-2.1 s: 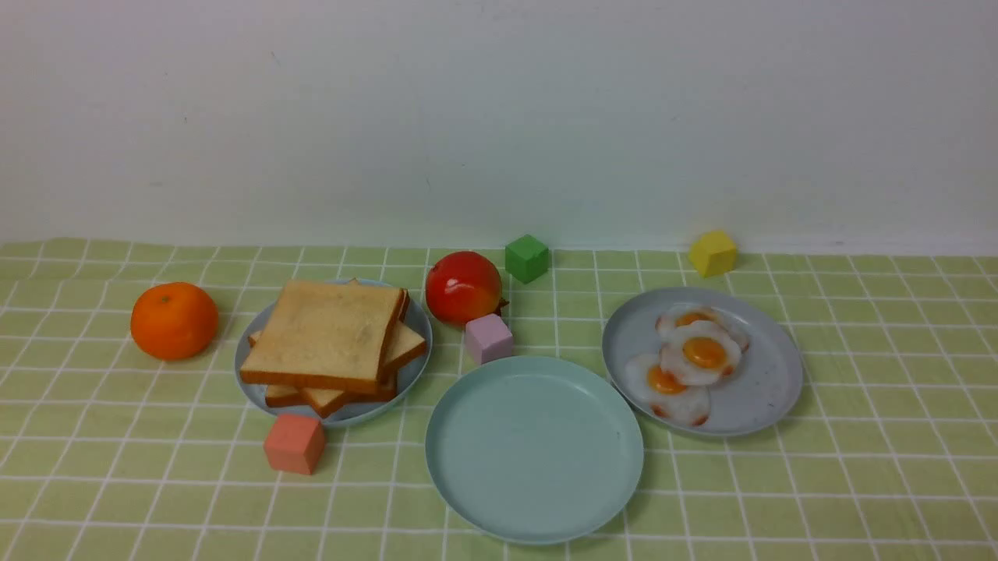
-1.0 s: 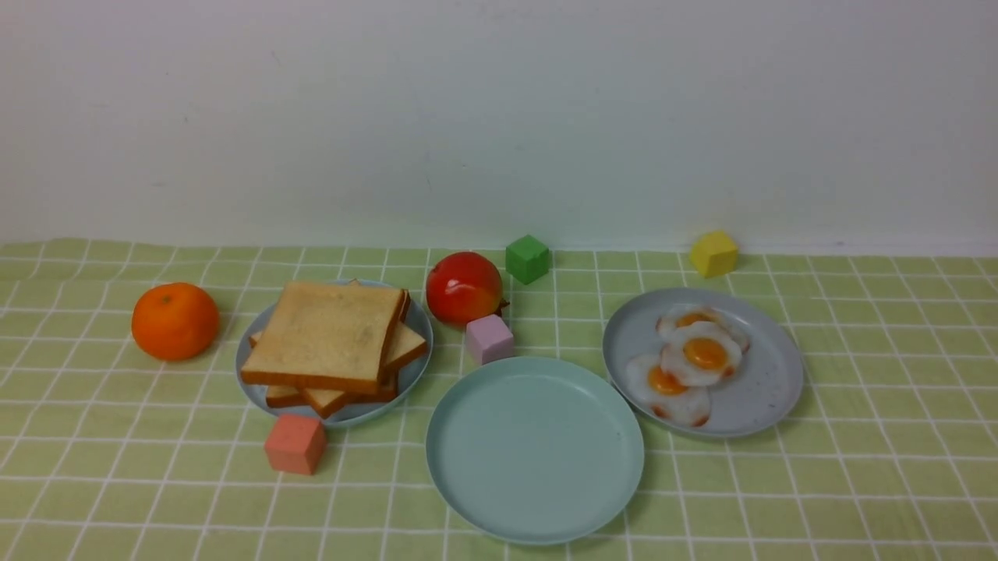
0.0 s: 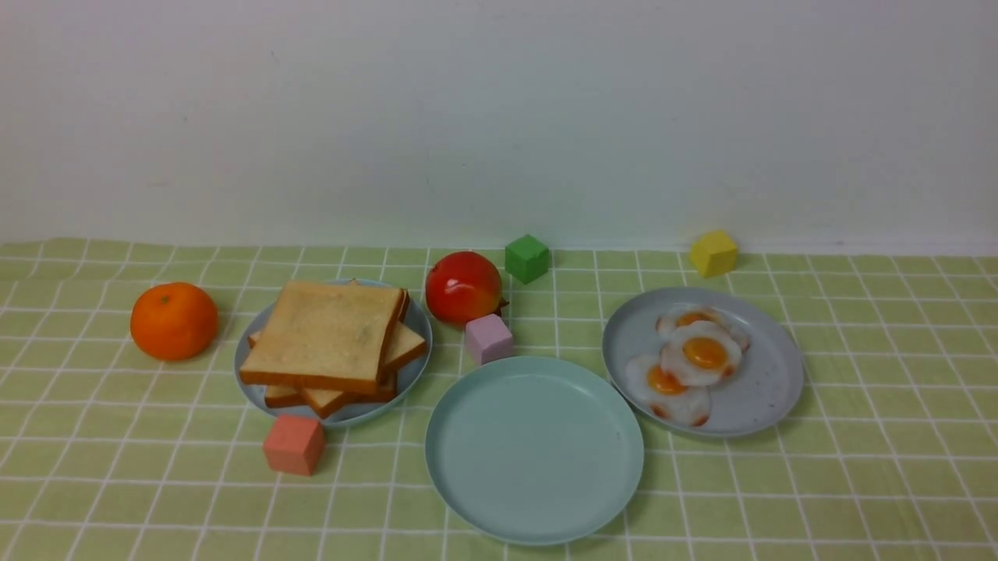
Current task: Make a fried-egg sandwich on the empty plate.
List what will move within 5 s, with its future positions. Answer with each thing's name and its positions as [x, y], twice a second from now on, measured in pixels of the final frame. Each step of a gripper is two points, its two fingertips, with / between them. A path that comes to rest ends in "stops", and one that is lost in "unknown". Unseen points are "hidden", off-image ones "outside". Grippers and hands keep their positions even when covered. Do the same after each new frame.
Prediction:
toast slice: [324, 335] [324, 335] [324, 335] [324, 335] [324, 335] [324, 335] [324, 335] [324, 335] [324, 335] [328, 330] [344, 314]
robot's left gripper: outside outside outside [203, 372]/[233, 351] [206, 368]/[225, 340] [229, 381]/[253, 341] [240, 386]/[261, 346] [242, 374]/[263, 336] [262, 382]/[277, 351] [269, 368]/[274, 358] [260, 298]/[265, 289]
robot's right gripper: outside outside outside [913, 285]/[951, 289] [822, 340]/[863, 327] [802, 390]/[841, 379] [796, 398]/[834, 388] [785, 396]/[823, 388] stops

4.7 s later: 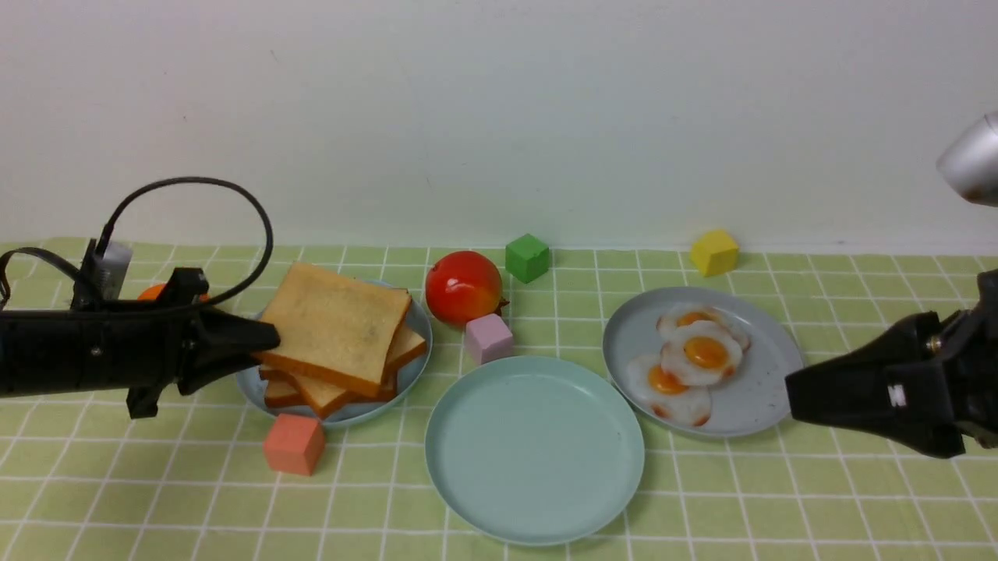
toast slice: [331, 327] [352, 305] [459, 353] [532, 391] [533, 410] [511, 425] stops
fried egg: [702, 354] [702, 354] [702, 354] [702, 354] [702, 354] [702, 354] [702, 354] [702, 354] [701, 353] [699, 352] [697, 326]
robot's left gripper: [269, 349]/[274, 340] [272, 316]/[277, 308] [408, 315]/[416, 313] [474, 374]/[483, 372] [470, 379]/[479, 376] [432, 400]/[469, 387] [370, 323]/[431, 313] [489, 276]/[520, 284] [564, 279]/[564, 279] [560, 289]/[560, 289] [501, 295]/[501, 295]
robot's right gripper: [789, 398]/[819, 391] [810, 404]/[838, 395] [824, 417]/[824, 417] [843, 392]/[844, 391] [836, 383]/[840, 382] [789, 350]/[852, 369] [802, 288]/[852, 329] [746, 337]/[786, 380] [717, 332]/[745, 376] [714, 349]/[727, 370] [721, 359]/[725, 365]

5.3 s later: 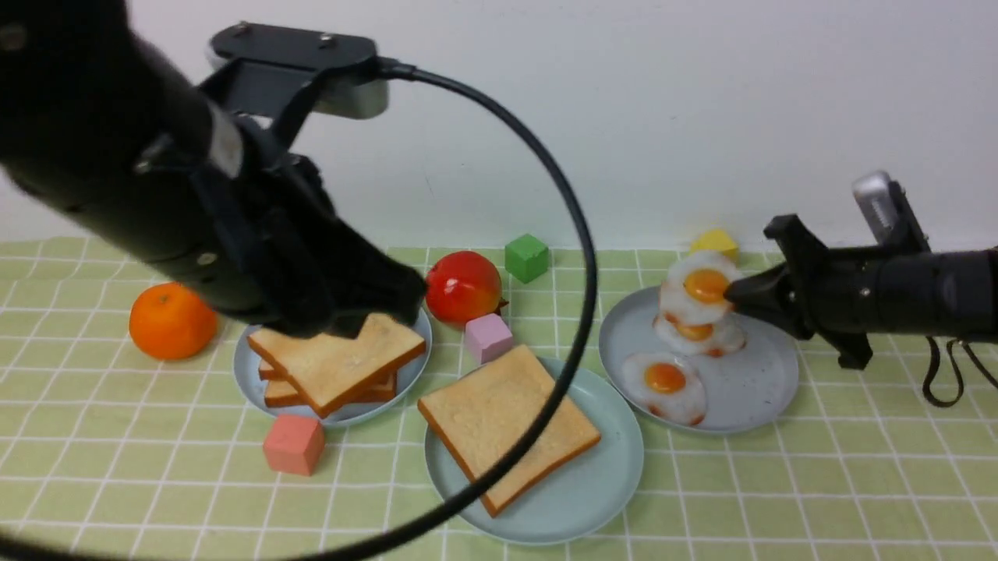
fried egg: [700, 288] [496, 371] [503, 392] [510, 412] [518, 433] stops
toast slice: [337, 347] [337, 347] [337, 347] [337, 347] [337, 347] [337, 347] [337, 347] [337, 347] [342, 341] [407, 341] [501, 379]
robot's left gripper: [357, 314]/[357, 314] [257, 409]/[257, 409] [256, 416]/[257, 416] [300, 391]/[302, 391] [220, 321]/[221, 321] [211, 319]/[221, 309] [237, 340]/[267, 305] [254, 350]/[277, 322] [274, 340]/[278, 335] [298, 254]/[302, 249] [426, 340]/[431, 336]
robot's right gripper: [730, 295]/[734, 302] [530, 362]/[536, 367] [536, 403]/[557, 413] [638, 278]/[687, 282] [616, 433]/[657, 345] outside/[615, 470] [555, 549]/[597, 440] [539, 489]/[569, 421] [558, 459]/[559, 459] [607, 467]/[608, 466] [614, 457]/[616, 454]

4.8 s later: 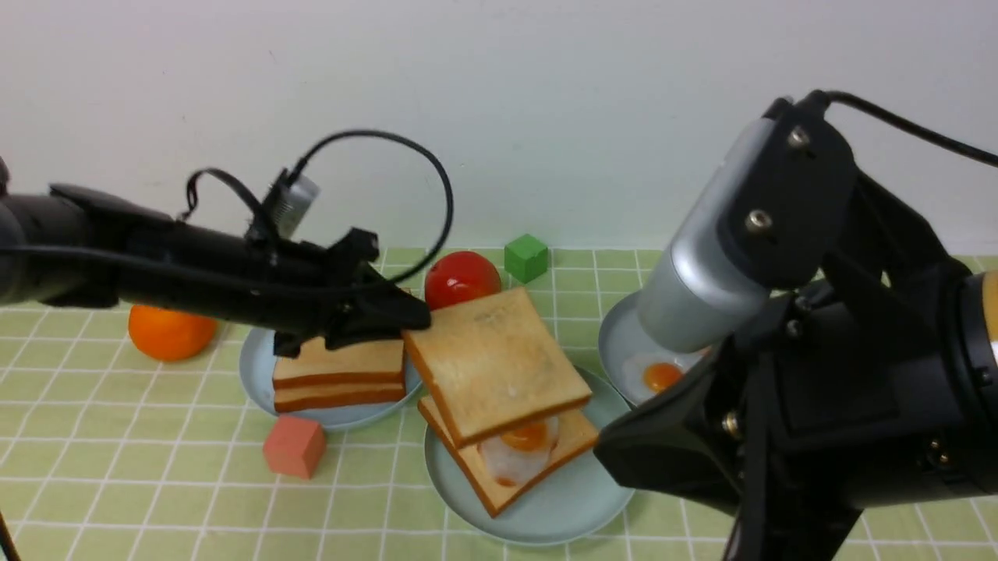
toast slice: [496, 366] [508, 397] [518, 419] [513, 417] stops
robot's left gripper: [418, 322]/[423, 318] [450, 375]/[455, 371] [435, 392]/[469, 371] [332, 285]/[373, 256] [105, 365]/[115, 362] outside outside outside outside outside outside
robot's right gripper: [613, 460]/[614, 457] [616, 442]/[618, 439] [617, 437]/[621, 429] [693, 372]/[702, 363] [872, 207]/[887, 202] outside outside outside outside outside outside

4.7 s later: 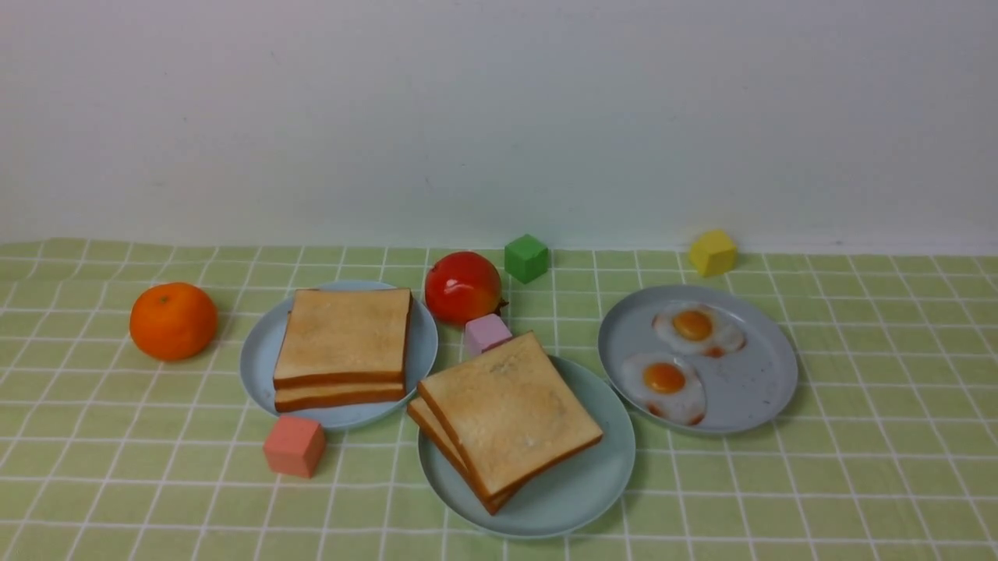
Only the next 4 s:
robot's right gripper: outside outside [983, 423]/outside outside outside outside outside stops

